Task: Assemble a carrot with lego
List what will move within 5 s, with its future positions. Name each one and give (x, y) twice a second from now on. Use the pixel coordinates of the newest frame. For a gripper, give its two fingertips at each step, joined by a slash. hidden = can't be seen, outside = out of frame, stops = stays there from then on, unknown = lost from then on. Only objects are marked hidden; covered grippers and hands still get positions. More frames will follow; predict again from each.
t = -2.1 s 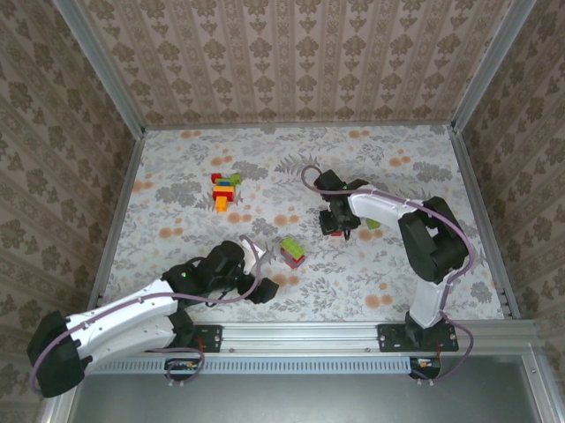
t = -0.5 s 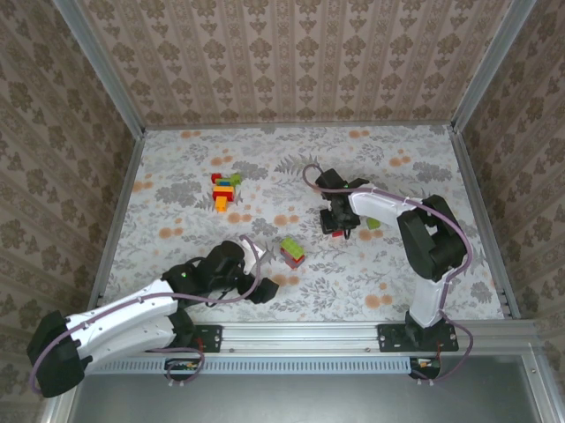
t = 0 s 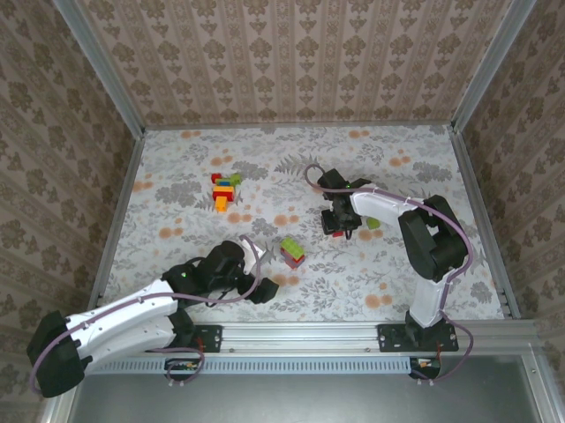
small red lego brick: (337, 232) (338, 232) hidden hidden hidden hidden hidden hidden (332, 234) hidden (313, 242)
robot's left gripper: (255, 265)/(277, 284) (255, 265)/(277, 284) (255, 263)/(277, 283) (263, 251)/(285, 272) (274, 241)/(294, 266) (276, 233)/(295, 258) (285, 235)/(301, 262) (291, 235)/(303, 260) (294, 243)/(302, 262) stops
robot's right gripper: (327, 230)/(339, 228) (328, 232)/(339, 230) (332, 233)/(341, 231) (338, 234)/(347, 232) (337, 235)/(346, 233) (338, 235)/(346, 233) (336, 236)/(345, 234) (336, 238)/(345, 237) (323, 233)/(331, 232) (313, 239)/(322, 237) (304, 244)/(312, 242)

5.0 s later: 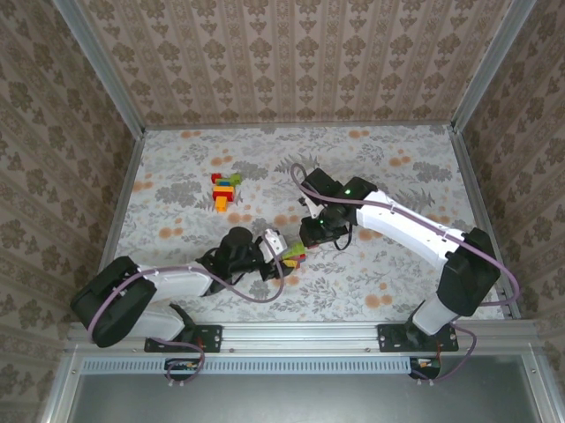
robot's right gripper: (304, 244)/(312, 242) (301, 244)/(309, 242) (298, 244)/(307, 242) (298, 245)/(307, 243) (298, 246)/(307, 244) (298, 247)/(307, 245) (300, 247)/(309, 245) (300, 247)/(310, 245) (298, 249)/(311, 245) (293, 250)/(311, 246) (292, 251)/(309, 247)

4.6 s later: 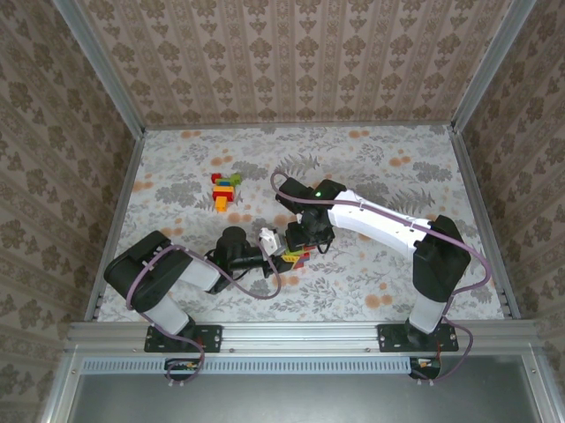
small red lego brick: (309, 245) (308, 246) (306, 246) (306, 246) (308, 245) (309, 243) (308, 243) (305, 239) (303, 235) (299, 233) (294, 234)
robot's left gripper: (297, 246)/(300, 257) (296, 247)/(300, 260) (295, 246)/(300, 262) (294, 239)/(303, 268) (294, 237)/(302, 267) (289, 235)/(300, 263) (273, 235)/(289, 262) (265, 231)/(283, 256) (267, 234)/(284, 259) (272, 235)/(288, 261) (275, 234)/(290, 260)
robot's right gripper: (293, 250)/(311, 246) (292, 251)/(309, 247) (292, 250)/(311, 246) (294, 251)/(315, 246) (298, 245)/(320, 239) (318, 269)/(340, 263) (316, 263)/(337, 258) (317, 256)/(338, 251) (316, 245)/(337, 241) (312, 235)/(332, 231) (306, 232)/(327, 228)

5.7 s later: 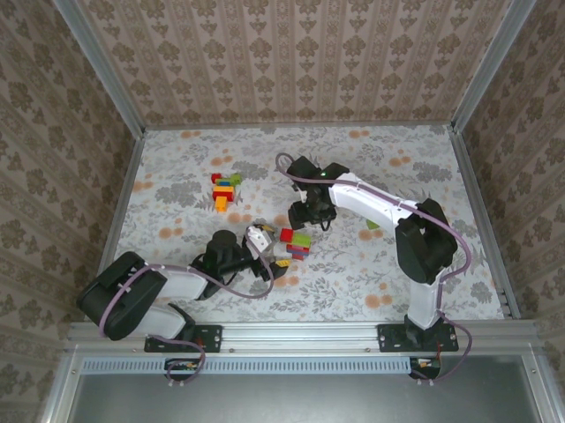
small red lego brick: (287, 235) (287, 238) (287, 241) (287, 243) (285, 244) stops
robot's left gripper: (276, 233)/(291, 259) (285, 228)/(298, 255) (299, 227)/(307, 253) (301, 238)/(304, 252) (301, 240)/(303, 250) (299, 243)/(300, 253) stops
robot's right gripper: (295, 226)/(314, 221) (312, 211)/(334, 207) (353, 231)/(375, 230) (354, 229)/(375, 228) (355, 230)/(376, 230) (359, 231)/(379, 230) (361, 224)/(381, 223) (364, 222)/(381, 222) (366, 224)/(376, 224) (350, 220)/(359, 220) (306, 235)/(316, 234)

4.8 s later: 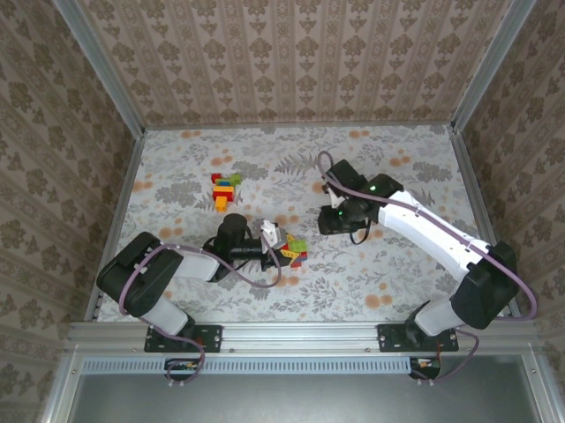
robot's right gripper: (320, 231)/(329, 230) (302, 240)/(311, 239) (298, 243)/(307, 242) (298, 244)/(307, 243) (298, 245)/(308, 244) (299, 248)/(309, 246) (300, 246)/(309, 245) (300, 247)/(309, 245) (299, 247)/(308, 245) (298, 247)/(310, 246) (294, 246)/(316, 242)

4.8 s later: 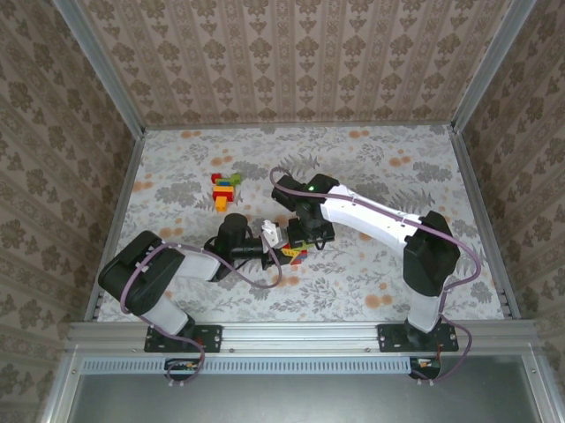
small lime green lego brick: (302, 243) (327, 240) (353, 236) (373, 234) (373, 234) (373, 234) (371, 234) (369, 235) (368, 235) (368, 236) hidden
robot's right gripper: (295, 247)/(316, 244) (293, 244)/(316, 240) (334, 232)/(357, 233) (354, 232)/(374, 231) (361, 233)/(382, 232) (360, 234)/(378, 233) (358, 234)/(372, 234) (358, 233)/(371, 233) (358, 234)/(371, 234) (360, 235)/(369, 235) (330, 233)/(339, 232)

